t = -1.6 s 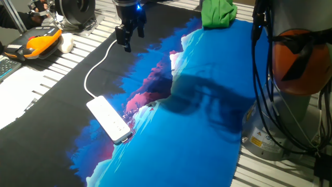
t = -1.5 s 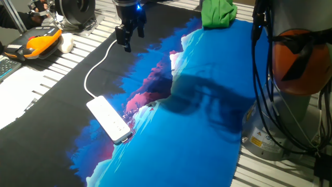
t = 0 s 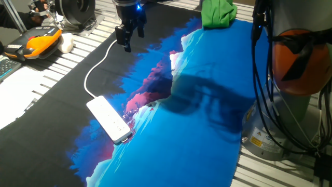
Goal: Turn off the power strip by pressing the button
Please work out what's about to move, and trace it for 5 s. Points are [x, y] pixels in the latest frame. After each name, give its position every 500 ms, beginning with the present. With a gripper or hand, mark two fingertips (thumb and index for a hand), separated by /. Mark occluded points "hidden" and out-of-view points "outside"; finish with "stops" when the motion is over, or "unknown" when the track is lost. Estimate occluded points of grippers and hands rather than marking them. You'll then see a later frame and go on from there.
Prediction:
human hand on the left: [46, 6]/[43, 19] [46, 6]/[43, 19] [46, 6]/[43, 19] [46, 6]/[43, 18] [44, 6]/[42, 14] [35, 7]/[40, 2] outside outside outside outside outside
gripper: [129, 50]/[141, 37] [129, 50]/[141, 37] [129, 50]/[141, 37] [129, 50]/[141, 38] [133, 49]/[139, 44] [136, 47]/[137, 47] [136, 47]/[136, 47] [136, 47]/[136, 47] [136, 47]/[136, 47] [124, 49]/[127, 48] [112, 60]/[114, 59]

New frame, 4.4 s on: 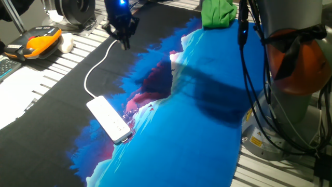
human hand on the left: outside outside [25, 5]/[30, 2] [27, 10]/[32, 7] [27, 14]/[33, 11] [27, 17]/[33, 14] [27, 19]/[34, 15] [27, 19]/[34, 16] [27, 20]/[34, 16] [25, 14]/[31, 11] outside
gripper: [123, 49]/[126, 49] [111, 61]/[114, 61] [100, 79]/[108, 77] [90, 99]/[104, 96] [88, 108]/[102, 106] [88, 111]/[102, 108] [88, 112]/[102, 109] [89, 113]/[102, 111] [89, 115]/[102, 112] [88, 108]/[102, 105] [99, 93]/[107, 90]

